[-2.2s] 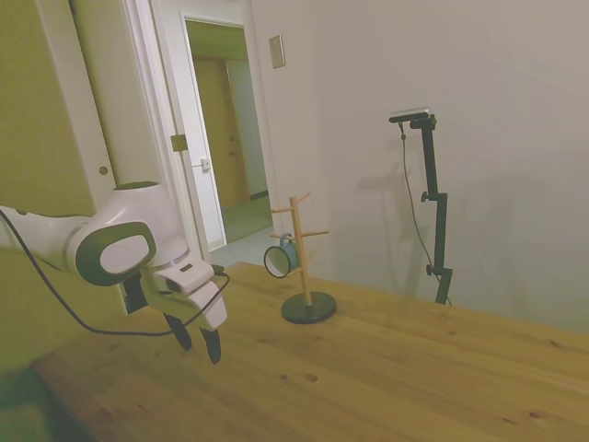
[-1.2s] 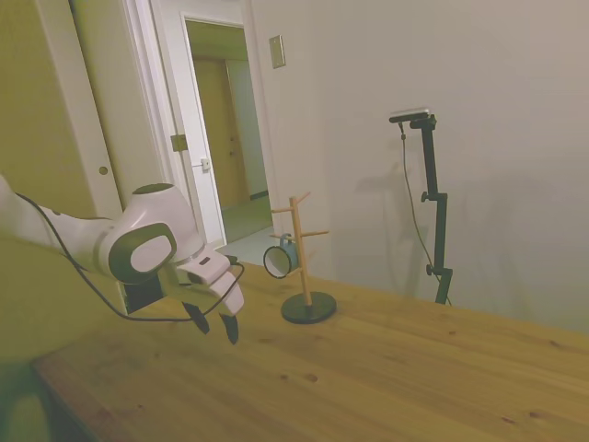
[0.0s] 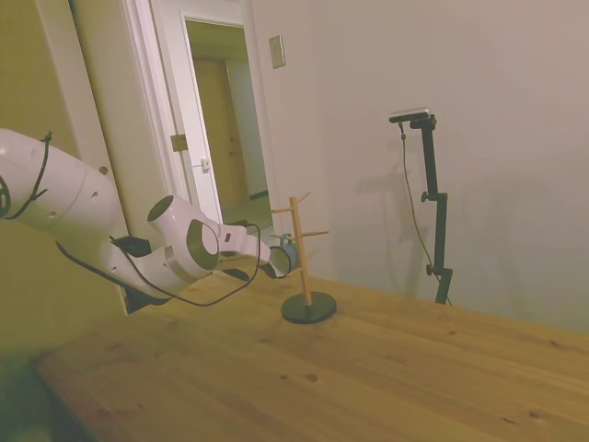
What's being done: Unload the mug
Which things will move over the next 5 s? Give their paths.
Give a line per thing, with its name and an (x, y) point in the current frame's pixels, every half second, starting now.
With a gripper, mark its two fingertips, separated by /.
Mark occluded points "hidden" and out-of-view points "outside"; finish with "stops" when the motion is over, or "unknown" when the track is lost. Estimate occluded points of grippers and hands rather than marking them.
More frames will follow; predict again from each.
blue enamel mug: (282, 257) (282, 257) (282, 256) (282, 256) (282, 254) (280, 250) (279, 250) (275, 247) (267, 246) (251, 256) (225, 277)
gripper: (273, 276)/(248, 279) (273, 264)/(251, 267) (280, 255)/(259, 259) (278, 257)/(260, 259) (274, 257)/(264, 259) (270, 258)/(268, 259) (268, 257)/(268, 257) (264, 251)/(264, 251) (255, 243)/(255, 243) (243, 253)/(243, 253) (211, 278)/(211, 278)

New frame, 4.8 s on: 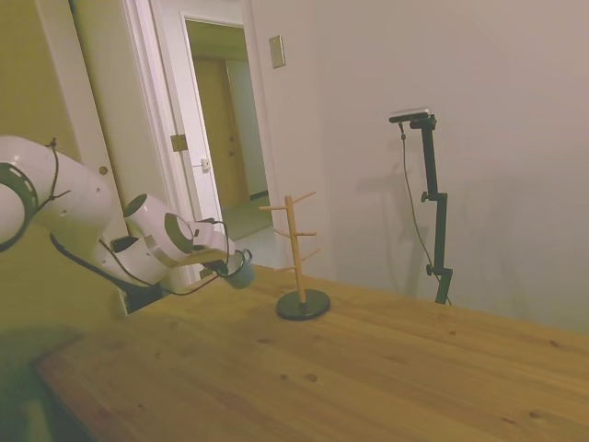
blue enamel mug: (237, 269) (206, 289) (209, 314) (213, 339) (221, 355) (226, 353) (234, 358) stops
gripper: (225, 271)/(225, 271) (195, 290)/(195, 290) (193, 303)/(193, 303) (201, 334)/(201, 334) (209, 352)/(209, 352) (215, 348)/(215, 348) (223, 352)/(223, 352) (225, 353)/(225, 353) (229, 353)/(222, 350) (235, 353)/(219, 345) (237, 355)/(214, 345)

